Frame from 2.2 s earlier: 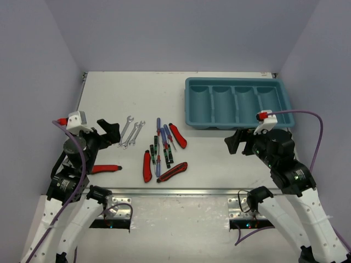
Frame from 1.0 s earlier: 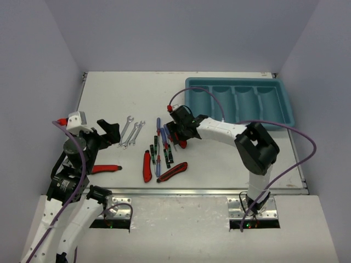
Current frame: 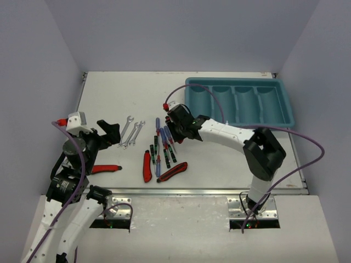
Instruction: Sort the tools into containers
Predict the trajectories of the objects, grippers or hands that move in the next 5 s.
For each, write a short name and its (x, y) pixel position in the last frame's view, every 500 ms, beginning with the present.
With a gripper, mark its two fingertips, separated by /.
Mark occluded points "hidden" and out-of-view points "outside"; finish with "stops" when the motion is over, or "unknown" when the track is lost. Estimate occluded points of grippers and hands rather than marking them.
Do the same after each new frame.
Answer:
red utility knife: (175, 130) (185, 113) (200, 98) (202, 111) stops
red utility knife: (147, 167) (147, 167) (147, 167) (147, 167) (147, 167) (146, 167) (144, 167) (144, 163) (154, 145) (161, 147) (171, 140)
robot's left gripper: (98, 129)/(118, 125) (98, 129)/(118, 125) (98, 129)/(119, 125) (101, 128)/(121, 124) (131, 152)/(149, 149) (132, 167)/(148, 165) (136, 168)/(147, 167) (140, 165)/(145, 164) (154, 146)/(158, 144) (161, 148)/(164, 146) (157, 145)/(170, 140)
robot's right gripper: (174, 136)/(180, 133) (189, 115)/(195, 113) (196, 103)/(207, 103) (187, 118)/(206, 115) (201, 136)/(221, 135) (205, 140)/(224, 138) (204, 140)/(223, 138) (195, 148)/(212, 143) (165, 166)/(171, 159) (160, 154)/(166, 151) (163, 153)/(164, 153)

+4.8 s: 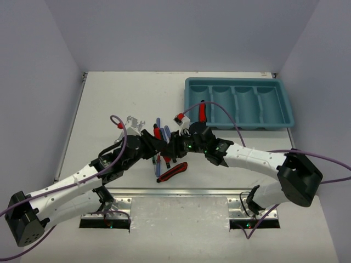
red utility knife: (161, 146) (185, 130) (203, 98) (197, 104) stops
red and black utility knife: (173, 172) (173, 172) (173, 172) (173, 172) (173, 172) (173, 172) (176, 176) (179, 165) (183, 151) (187, 137) (191, 129)
robot's left gripper: (161, 145)/(165, 143) (142, 127)/(160, 121) (131, 139)/(152, 139) (151, 149)/(170, 156) (171, 165)/(181, 176) (176, 166)/(185, 176) (180, 170)/(184, 174) (179, 166)/(183, 169) (178, 129)/(184, 128) (183, 132)/(188, 131) (176, 128)/(195, 126)
robot's right gripper: (162, 153)/(164, 152) (184, 139)/(186, 139) (200, 105)/(205, 106) (202, 105)/(216, 106) (213, 139)/(227, 137) (210, 139)/(224, 137) (211, 138)/(224, 137) (211, 139)/(225, 136) (199, 149)/(209, 144) (183, 156)/(189, 150) (186, 143)/(188, 143)

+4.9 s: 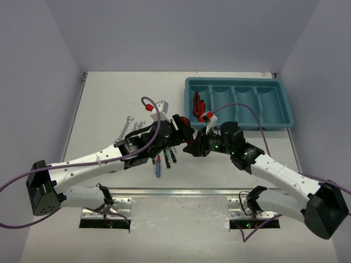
red and black utility knife: (188, 135) (203, 107) (197, 100) (197, 104) (197, 104) (197, 104) (197, 104) (197, 104) (197, 104) hidden hidden
red utility knife: hidden (104, 169) (104, 169) (104, 169) (104, 169) (104, 169) (104, 168) (106, 162) (132, 130) (169, 132) (184, 120)
robot's left gripper: (182, 132)/(192, 130) (145, 124)/(166, 120) (132, 137)/(154, 135) (119, 137)/(138, 129) (100, 157)/(112, 140) (105, 169)/(113, 152) (109, 174)/(115, 160) (112, 168)/(114, 163) (135, 139)/(138, 136) (171, 140)/(174, 140) (163, 131)/(177, 132)
robot's right gripper: (184, 149)/(185, 148) (199, 122)/(201, 122) (196, 102)/(199, 102) (198, 100)/(211, 100) (202, 106)/(216, 105) (204, 110)/(217, 109) (206, 106)/(219, 105) (205, 107)/(218, 106) (178, 115)/(188, 113) (165, 125)/(175, 125) (174, 123)/(176, 123)

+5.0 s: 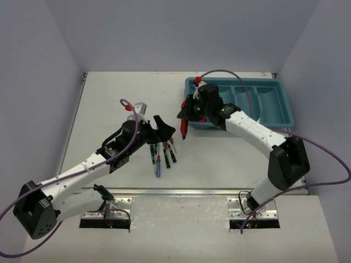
red utility knife: (184, 119) (204, 94) (205, 101) stops
blue-handled screwdriver: (169, 136) (169, 136) (169, 136) (170, 136) (171, 136) (175, 132) (207, 107) (219, 105) (222, 110) stops
robot's left gripper: (158, 130)/(173, 130) (125, 138)/(146, 135) (114, 137)/(135, 135) (117, 136)/(138, 135) (119, 136)/(140, 135) (118, 135)/(139, 135) (117, 135)/(138, 134) (117, 136)/(138, 134) stops
robot's right gripper: (179, 115)/(182, 116) (202, 91)/(206, 91) (187, 102)/(198, 100) (170, 135)/(176, 132) (170, 134)/(173, 133) (170, 130)/(172, 129) (203, 86)/(205, 86) (217, 97)/(226, 97) (175, 119)/(184, 116) (163, 139)/(168, 137) (162, 136)/(166, 135)

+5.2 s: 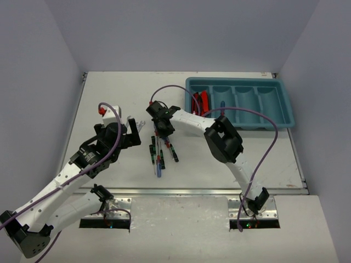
blue-handled screwdriver: (166, 142) (182, 131) (217, 104) (222, 104) (223, 106) hidden hidden hidden (223, 105) stops
blue-handled screwdriver: (157, 130) (158, 130) (158, 130) (158, 130) (158, 130) (158, 130) (158, 130) (157, 128) (156, 123) (152, 129) (159, 128)
black and green precision screwdriver: (173, 150) (178, 148) stops
robot's left gripper: (114, 135)/(136, 133) (114, 135)/(135, 133) (114, 135)/(136, 133) (117, 135)/(138, 134) (136, 133)/(155, 134) (150, 125)/(165, 125) (156, 127)/(159, 127) (155, 127)/(157, 127) (154, 118)/(156, 117) (151, 125)/(153, 125) (150, 125)/(156, 122)
robot's right gripper: (163, 136)/(165, 135) (163, 125)/(166, 124) (215, 90)/(217, 90) (217, 94)/(227, 95) (199, 117)/(211, 114) (201, 131)/(214, 129) (200, 131)/(212, 128) (196, 131)/(208, 128) (166, 143)/(174, 139) (153, 140)/(155, 139) (150, 141)/(151, 141)

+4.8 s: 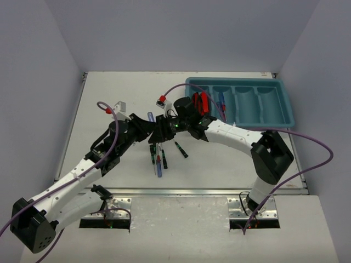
blue-handled screwdriver: (154, 129) (178, 118) (229, 93) (226, 100) (225, 104) stops
blue-handled screwdriver: (159, 163) (159, 163) (159, 163) (159, 163) (159, 163) (159, 163) (159, 163) (159, 163) hidden (169, 151) (167, 151)
robot's left gripper: (153, 125)/(155, 124) (141, 120)/(156, 114) (137, 134)/(156, 129) (149, 154)/(168, 153) (155, 160)/(164, 159) (155, 167)/(159, 166) (157, 168)/(161, 167) (157, 169)/(159, 169) (161, 166)/(163, 166) (167, 159)/(169, 160) (167, 158)/(169, 158)
robot's right gripper: (149, 142)/(151, 141) (176, 128)/(177, 128) (226, 101)/(230, 101) (224, 112)/(237, 113) (221, 127)/(234, 127) (221, 125)/(234, 125) (221, 125)/(235, 126) (220, 125)/(233, 126) (210, 125)/(226, 127) (171, 153)/(176, 149) (164, 158)/(168, 155)

